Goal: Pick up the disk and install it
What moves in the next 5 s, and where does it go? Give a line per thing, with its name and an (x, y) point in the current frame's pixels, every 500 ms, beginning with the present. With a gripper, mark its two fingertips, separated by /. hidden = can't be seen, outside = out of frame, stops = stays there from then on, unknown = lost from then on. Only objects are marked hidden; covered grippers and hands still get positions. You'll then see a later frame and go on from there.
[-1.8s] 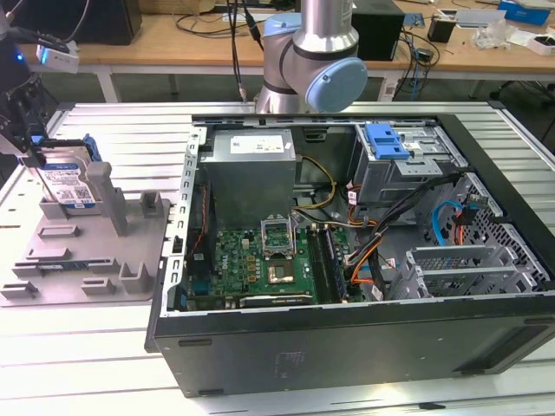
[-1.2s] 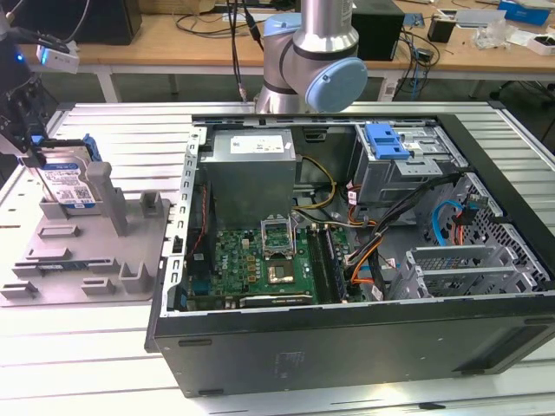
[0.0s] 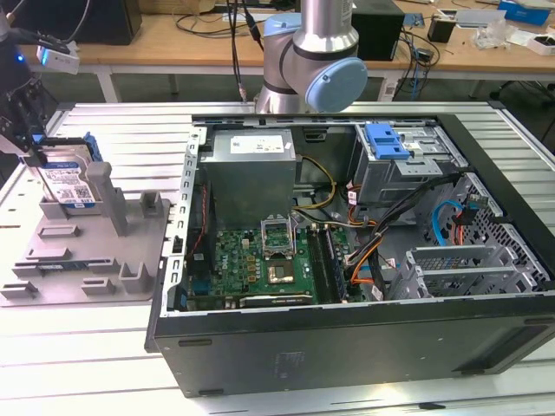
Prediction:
hard drive in blue caddy: (68, 175) (68, 175) (68, 175) (68, 175) (67, 173) (65, 168) (62, 163) (59, 156) (55, 148) (52, 141) (49, 133)
gripper: (44, 166)/(38, 180) (44, 167)/(38, 179) (44, 167)/(38, 179) (44, 167)/(38, 179) (43, 166)/(37, 178) (40, 161)/(34, 173) (37, 155)/(31, 167) (33, 149)/(27, 161) (28, 141)/(22, 153) (23, 133)/(16, 145) (16, 121)/(9, 133)

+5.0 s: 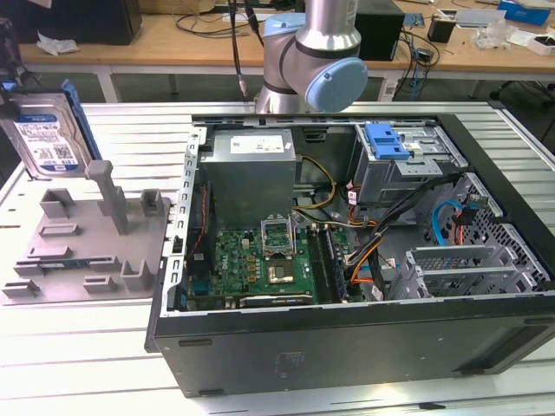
hard drive in blue caddy: (49, 133) (44, 122) (39, 110) (33, 97) (27, 83) (23, 73) (22, 71) (27, 71) (33, 73) (40, 74) (48, 75)
gripper: (16, 121)/(9, 133) (9, 109)/(1, 121) outside outside outside outside outside outside outside outside (8, 57)/outside

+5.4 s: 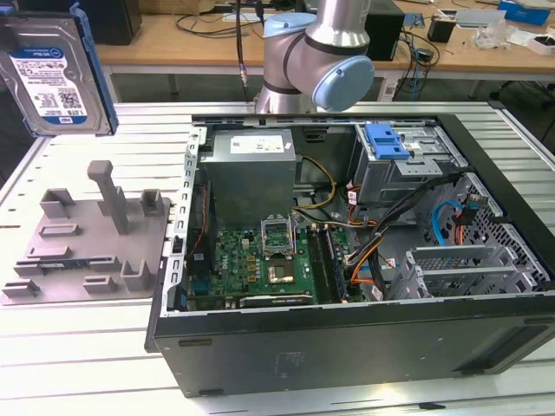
hard drive in blue caddy: (54, 76) (62, 78) (70, 79) (79, 81) (88, 83) (96, 84) (112, 87) (133, 90) (154, 93) (175, 96) (202, 101)
gripper: (17, 58)/(8, 69) (26, 59)/(18, 71) (36, 60)/(27, 72) (43, 61)/(35, 73) (51, 62)/(43, 74) (60, 64)/(53, 76) (81, 67)/(75, 79) (106, 69)/(101, 82) (130, 72)/(126, 85) (153, 75)/(150, 88) (180, 78)/(178, 92)

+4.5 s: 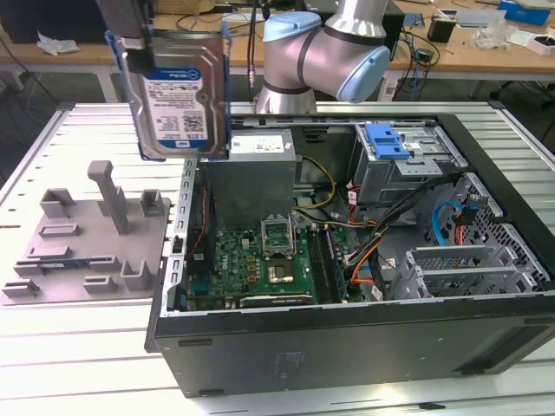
hard drive in blue caddy: (175, 96) (202, 101) (227, 106) (256, 111) (280, 117) (303, 122) (329, 127) (348, 132) (371, 137) (382, 140) (382, 140)
gripper: (153, 75)/(150, 88) (180, 78)/(178, 92) (207, 83)/(207, 97) (234, 87)/(235, 102) (261, 91)/(264, 106) (284, 96)/(289, 111) (312, 100)/(318, 116) (336, 105)/(343, 121) (361, 109)/(370, 126) stops

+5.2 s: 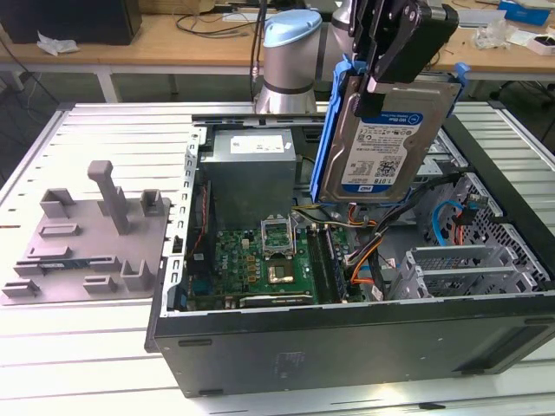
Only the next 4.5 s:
gripper: (363, 110)/(373, 126) (363, 110)/(373, 126) (364, 110)/(373, 126) (364, 110)/(373, 126) (361, 110)/(370, 127) (361, 110)/(371, 127) (362, 111)/(371, 128) (363, 111)/(372, 129) (366, 115)/(375, 134) (368, 118)/(377, 138)

